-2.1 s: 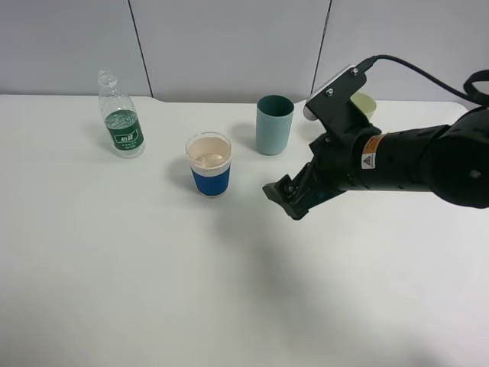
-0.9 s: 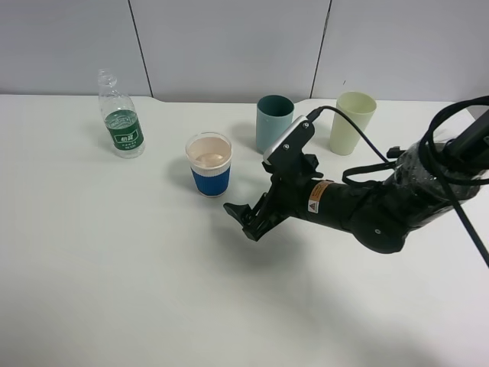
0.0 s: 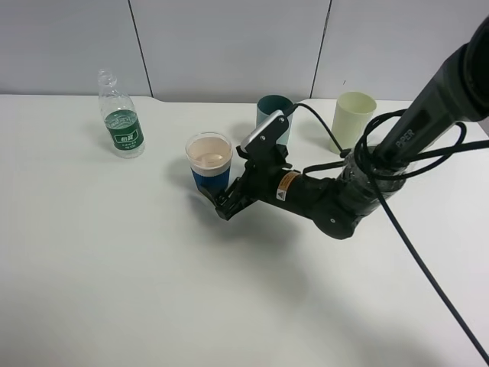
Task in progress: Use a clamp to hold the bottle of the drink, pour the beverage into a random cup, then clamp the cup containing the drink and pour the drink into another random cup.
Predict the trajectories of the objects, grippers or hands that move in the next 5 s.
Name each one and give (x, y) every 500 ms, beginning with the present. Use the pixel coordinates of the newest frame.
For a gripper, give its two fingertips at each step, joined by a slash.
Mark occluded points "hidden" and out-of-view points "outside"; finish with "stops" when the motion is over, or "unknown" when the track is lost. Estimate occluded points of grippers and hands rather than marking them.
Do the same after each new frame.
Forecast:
cup with blue sleeve: (209, 164) (209, 164) (209, 164) (210, 164) (210, 163) (216, 141) (228, 93) (270, 61) (312, 67) (324, 60) (316, 65)
black robot gripper: (199, 188)/(241, 167) (191, 183)/(234, 163) (189, 181)/(231, 161) (187, 178)/(223, 158) (190, 176)/(220, 159) (194, 154)/(227, 139) (204, 107)/(240, 94) (244, 74)/(280, 64) (288, 78)/(323, 68) (303, 73)/(336, 59) (296, 81)/(327, 61)

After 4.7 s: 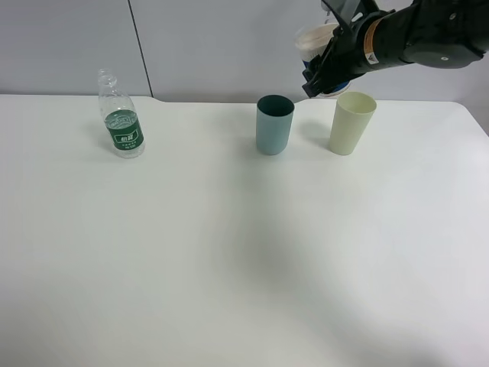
cup with blue sleeve: (323, 60) (313, 68) (313, 67) (310, 63) (310, 60) (314, 56) (315, 53) (316, 51) (317, 49) (319, 47) (321, 45)
black robot gripper: (303, 73)/(335, 58) (293, 84)/(323, 62) (297, 86)/(321, 59) (294, 82)/(316, 54) (294, 80)/(314, 49) (302, 80)/(314, 44) (304, 78)/(315, 41) (306, 77)/(315, 38) (308, 75)/(315, 36) (310, 73)/(315, 33) (312, 72)/(316, 31)

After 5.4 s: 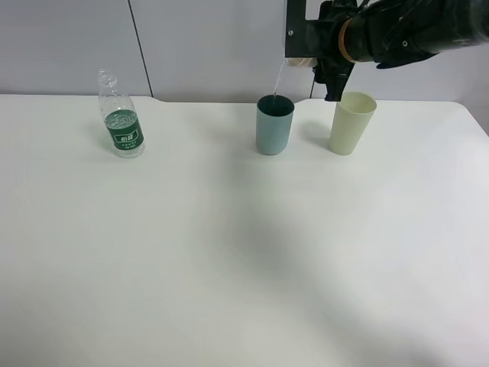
cup with blue sleeve: (322, 44) (322, 43) (322, 42) (322, 42) (321, 41) (321, 41) (322, 41) (318, 45) (298, 46) (235, 15) (170, 28)
black robot gripper: (314, 71)/(316, 30) (315, 71)/(316, 29) (317, 71)/(315, 29) (320, 71)/(313, 29) (320, 71)/(310, 30) (323, 72)/(308, 31) (328, 73)/(307, 34) (315, 74)/(310, 36) (282, 68)/(303, 37) (210, 19)/(245, 9) (141, 33)/(181, 21)

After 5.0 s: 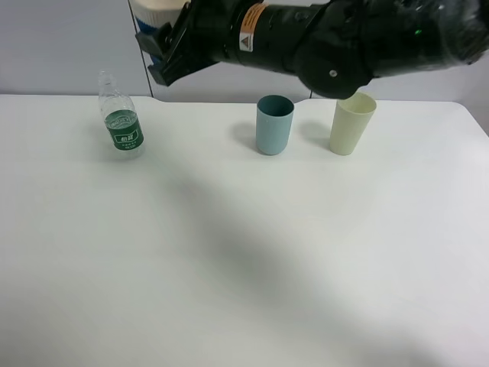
cup with blue sleeve: (165, 29) (182, 80) (200, 132) (212, 168) (219, 183) stops
black robot gripper: (136, 35)/(176, 23) (156, 90)/(193, 76) (176, 144)/(210, 129) (190, 181)/(222, 164) (196, 195)/(228, 178) (189, 192)/(232, 172) (184, 162)/(237, 140) (234, 119)/(282, 102) (319, 79)/(352, 70) (387, 47)/(409, 45) outside

